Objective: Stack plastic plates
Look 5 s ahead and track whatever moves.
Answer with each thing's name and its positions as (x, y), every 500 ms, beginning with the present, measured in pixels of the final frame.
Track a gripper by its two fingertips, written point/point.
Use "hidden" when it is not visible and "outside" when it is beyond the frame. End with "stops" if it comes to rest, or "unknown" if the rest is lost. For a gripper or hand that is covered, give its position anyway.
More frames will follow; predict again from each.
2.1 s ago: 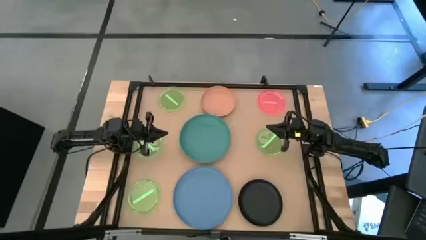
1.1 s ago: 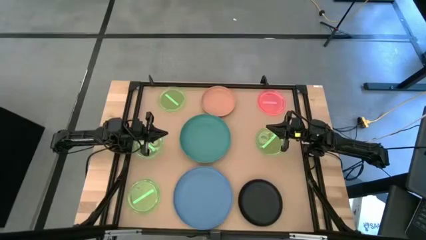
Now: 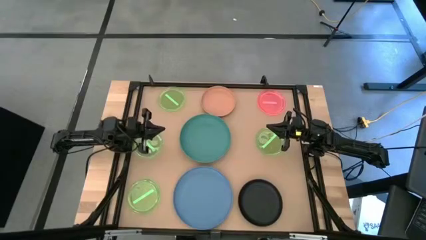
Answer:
teal plate: (205, 138) (205, 138) (205, 138) (205, 138) (205, 138) (205, 138) (205, 138) (205, 137) (207, 142) (210, 155) (207, 174)
robot's left gripper: (164, 128)/(164, 128) (169, 120)/(169, 120) (181, 121)/(181, 121) (186, 112)/(187, 115) (183, 112)/(189, 118) (183, 123)/(189, 127) (185, 126)/(188, 129) (187, 123)/(187, 124) (190, 117)/(190, 118) (198, 131)/(198, 132) (195, 167)/(195, 168)
robot's right gripper: (267, 126)/(267, 126) (269, 120)/(269, 120) (272, 109)/(272, 109) (276, 106)/(276, 105) (277, 105)/(277, 105) (277, 105)/(277, 105) (277, 104)/(277, 104) (278, 103)/(278, 103) (278, 103)/(278, 103) (275, 109)/(275, 109) (273, 116)/(273, 116)

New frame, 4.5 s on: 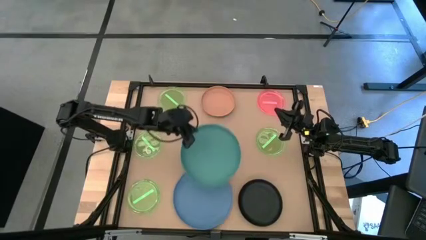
teal plate: (210, 155) (207, 174) (204, 194) (203, 198) (203, 198) (203, 198) (205, 194) (210, 184) (217, 173) (220, 162) (221, 156)
large blue plate: (203, 198) (203, 198) (203, 198) (203, 198) (203, 198) (203, 198) (205, 194) (210, 185) (217, 174) (219, 163) (220, 157)
robot's left gripper: (198, 131)/(198, 132) (195, 167)/(195, 168) (193, 171)/(194, 173) (186, 188)/(187, 193) (183, 233)/(183, 237) (187, 238)/(187, 239) (189, 225)/(189, 225) (197, 208)/(197, 209) (211, 202)/(211, 202) (216, 190)/(216, 190) (217, 181)/(217, 181)
robot's right gripper: (275, 109)/(275, 109) (273, 116)/(273, 116) stops

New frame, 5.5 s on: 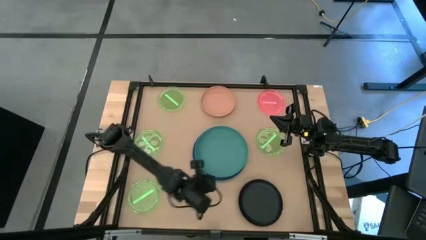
robot's left gripper: (211, 181)/(211, 181) (185, 173)/(186, 176) (174, 174)/(179, 183) (194, 153)/(199, 162) (228, 172)/(230, 181) (233, 186)/(237, 193) (235, 194)/(240, 200) (237, 193)/(242, 199) (237, 196)/(240, 200) stops
robot's right gripper: (271, 117)/(271, 117) (271, 117)/(271, 117) (270, 117)/(270, 117) (270, 117)/(270, 117) (269, 118)/(269, 118) (269, 123)/(269, 122) (269, 126)/(269, 126) stops

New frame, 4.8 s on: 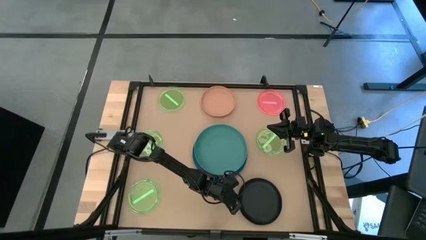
black plate: (260, 201) (258, 204) (253, 214) (250, 215) (238, 195) (225, 157) (220, 141) (218, 145) (218, 146) stops
robot's left gripper: (237, 196)/(240, 199) (238, 197)/(240, 200) (239, 199)/(239, 199) (239, 197)/(240, 197) (228, 174)/(228, 174) (216, 135)/(216, 135) (216, 119)/(216, 119) (212, 126)/(212, 126) (215, 127)/(216, 131) (211, 108)/(212, 113) (208, 111)/(208, 115)
robot's right gripper: (268, 126)/(268, 126) (268, 126)/(268, 126) (268, 126)/(268, 126) (268, 126)/(268, 126) (268, 124)/(268, 124) (266, 122)/(266, 122) (268, 117)/(268, 117) stops

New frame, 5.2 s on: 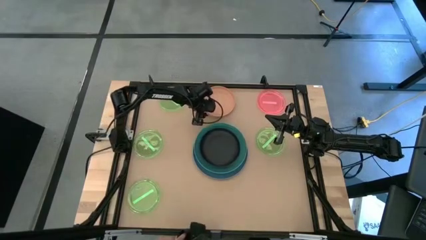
salmon plate: (218, 101) (217, 101) (214, 99) (217, 98) (224, 124) (224, 148) (222, 149) stops
robot's left gripper: (209, 111)/(208, 116) (208, 113)/(208, 116) (210, 114)/(209, 115) (215, 115)/(215, 116) (219, 139)/(219, 139) (218, 163)/(218, 164) (218, 166)/(217, 167) (218, 164)/(217, 167) (214, 159)/(213, 165) (187, 158)/(188, 164) (173, 155)/(175, 161)

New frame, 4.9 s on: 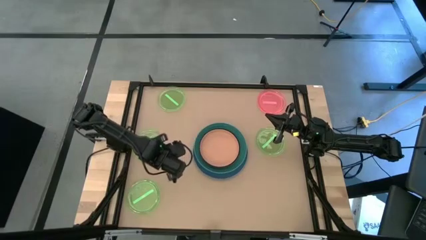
small translucent green plate: (148, 144) (148, 144) (148, 144) (149, 143) (155, 141) (174, 141) (204, 141) (222, 146) (226, 149) (224, 147) (221, 146)
robot's left gripper: (174, 154)/(177, 159) (165, 159)/(167, 165) (160, 152)/(162, 158) (155, 153)/(157, 157) (156, 155)/(156, 155) (174, 153)/(174, 153) (202, 152)/(202, 152) (217, 156)/(217, 156) (227, 161)/(226, 161) (226, 161)/(226, 161) (216, 156)/(216, 158)

